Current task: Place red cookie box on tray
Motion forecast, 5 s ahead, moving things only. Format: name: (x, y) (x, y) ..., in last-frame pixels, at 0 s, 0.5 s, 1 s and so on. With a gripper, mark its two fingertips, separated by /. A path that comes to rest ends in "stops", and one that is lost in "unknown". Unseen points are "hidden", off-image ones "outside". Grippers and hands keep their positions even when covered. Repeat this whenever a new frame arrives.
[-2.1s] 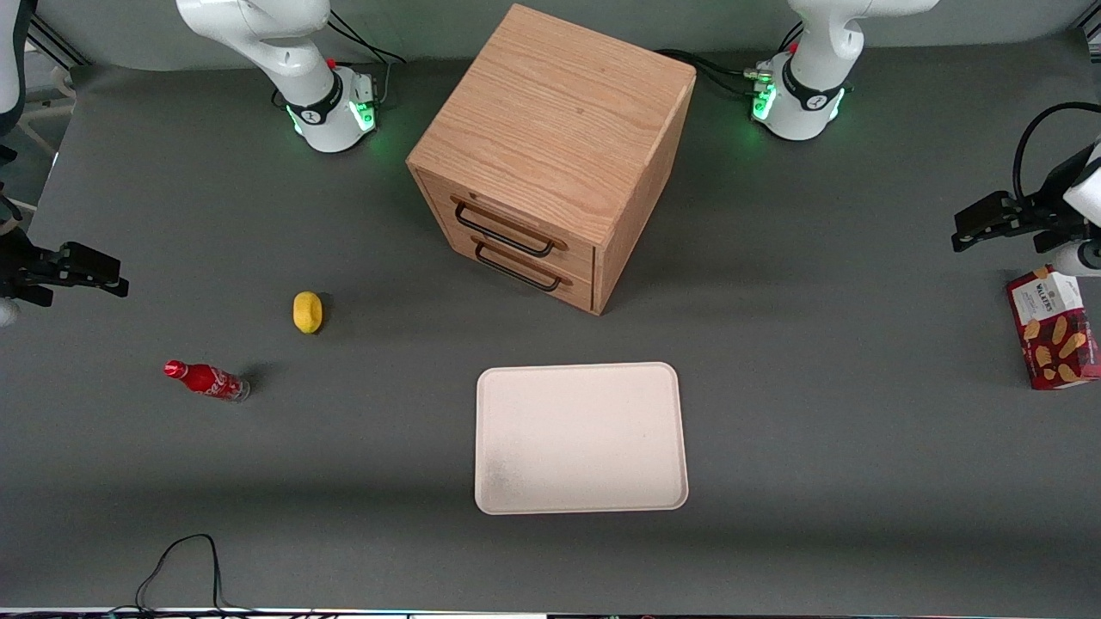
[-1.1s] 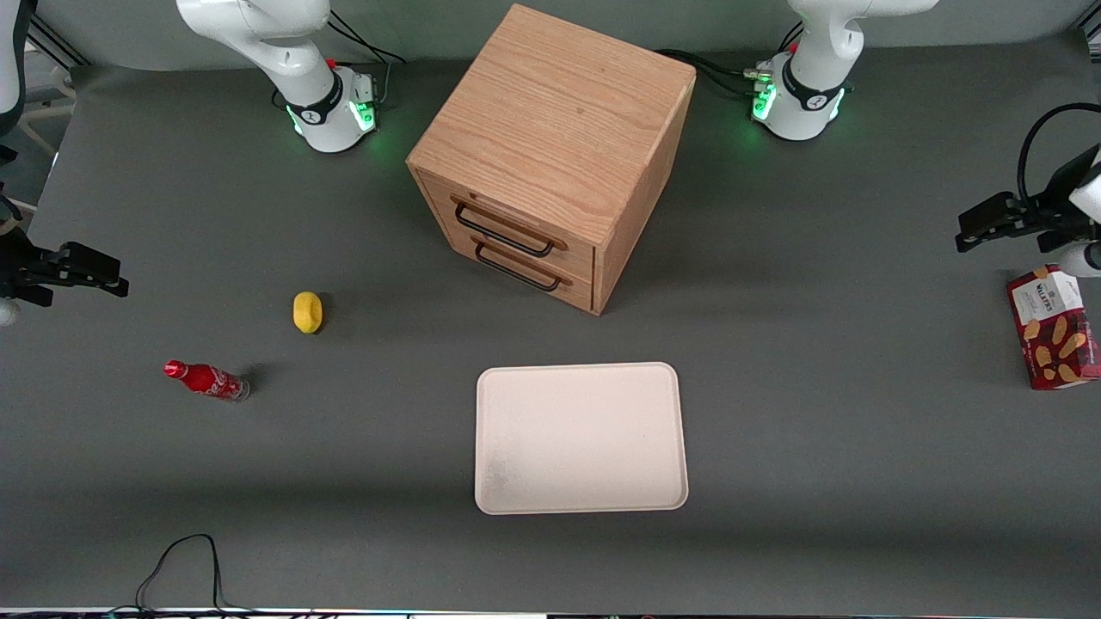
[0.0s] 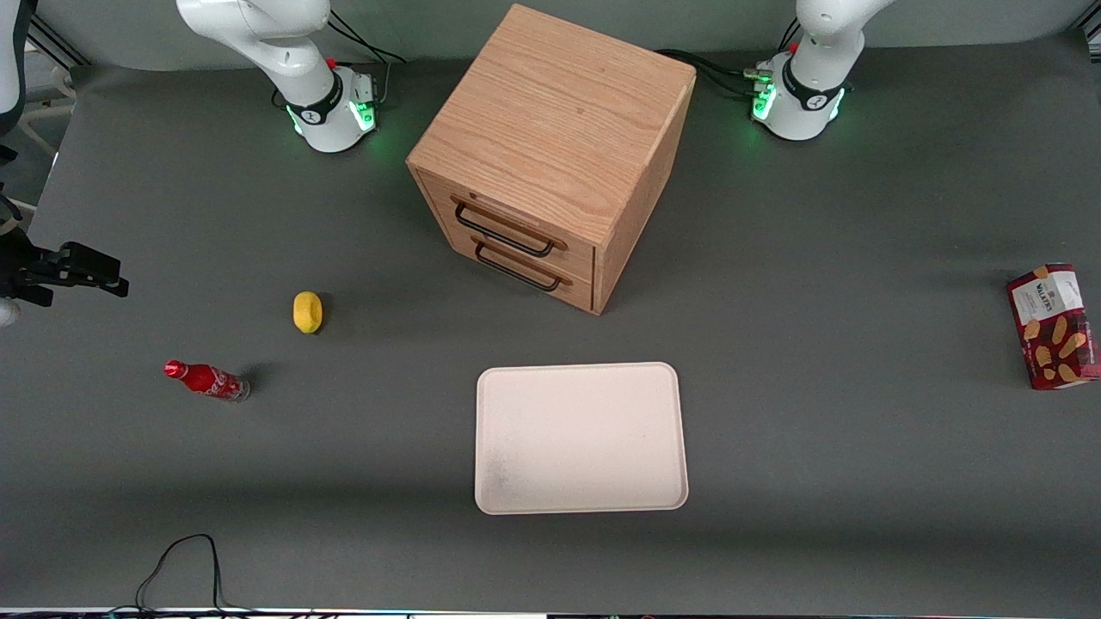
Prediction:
red cookie box: (1053, 327) (1053, 327) (1053, 327) (1053, 327) (1053, 327) (1053, 327) hidden hidden hidden (1020, 332) (890, 348)
gripper: outside outside (1075, 303)/outside (1052, 311)/outside (1033, 324)/(1081, 323) (1054, 327)/(1065, 327) (1071, 321)/(1073, 321) outside outside (1085, 323)/(1089, 323) (884, 351)/(887, 351)

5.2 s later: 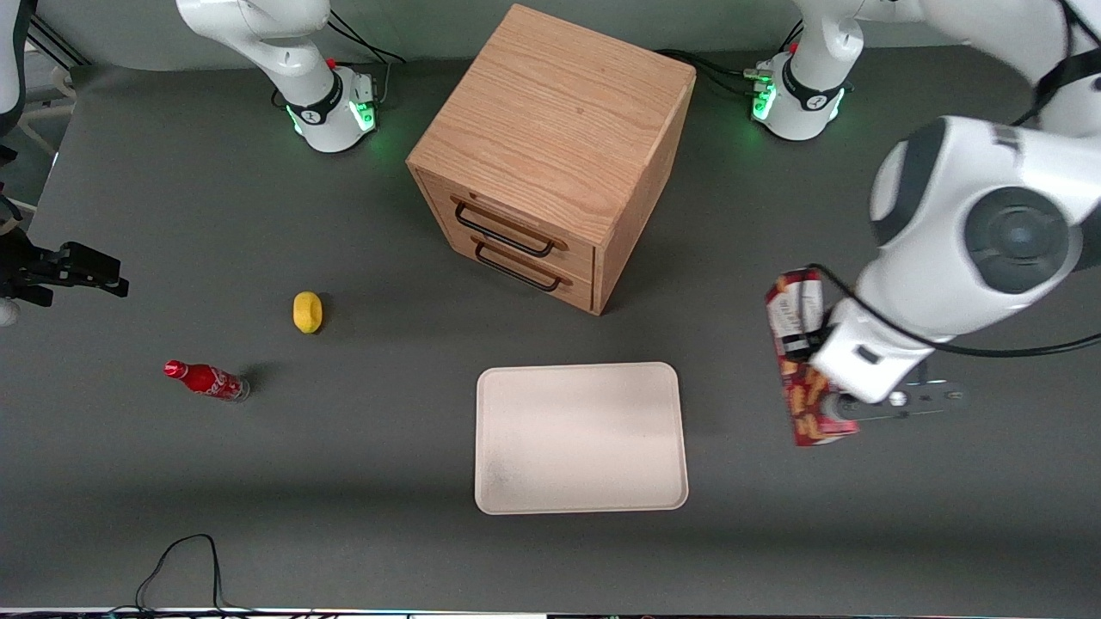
red cookie box: (812, 358) (747, 379) (682, 399) (669, 412) (664, 423) stops
gripper: (808, 359)/(811, 359) (706, 370)/(708, 370) (673, 398)/(675, 398) (665, 414)/(667, 414) (659, 425)/(661, 424) (660, 424)/(668, 424) (643, 420)/(690, 419) (699, 362)/(762, 359) (879, 292)/(951, 289) (937, 281)/(1010, 279) (928, 286)/(1001, 285)

